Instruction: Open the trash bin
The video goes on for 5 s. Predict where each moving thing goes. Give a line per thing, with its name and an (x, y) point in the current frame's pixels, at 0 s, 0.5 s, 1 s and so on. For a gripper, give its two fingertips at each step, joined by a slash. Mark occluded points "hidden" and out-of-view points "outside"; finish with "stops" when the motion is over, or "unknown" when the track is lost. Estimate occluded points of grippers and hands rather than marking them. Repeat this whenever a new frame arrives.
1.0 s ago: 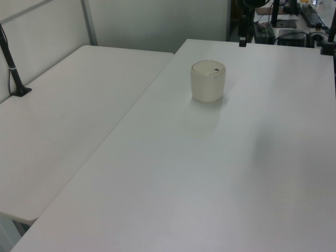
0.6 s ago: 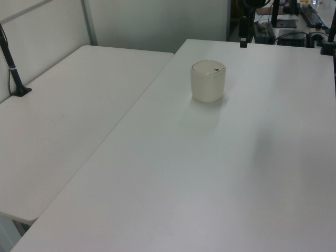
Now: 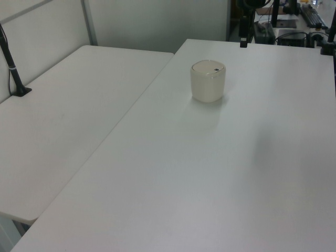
gripper: (248, 35)/(244, 47) (248, 35)/(244, 47) (248, 36)/(244, 47) (249, 35)/(245, 46) (249, 35)/(245, 46) (247, 41)/(246, 46) (244, 48)/(244, 48) (224, 52)/(224, 52) (219, 57)/(219, 57) (217, 60)/(217, 60) (217, 68)/(217, 68)

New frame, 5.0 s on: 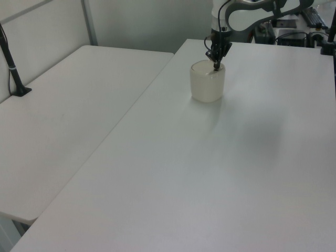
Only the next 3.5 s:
gripper: (217, 68)/(217, 68) (215, 60)/(215, 60) (225, 52)/(225, 53) (236, 47)/(235, 48) (245, 43)/(241, 48) (247, 40)/(240, 52) stops

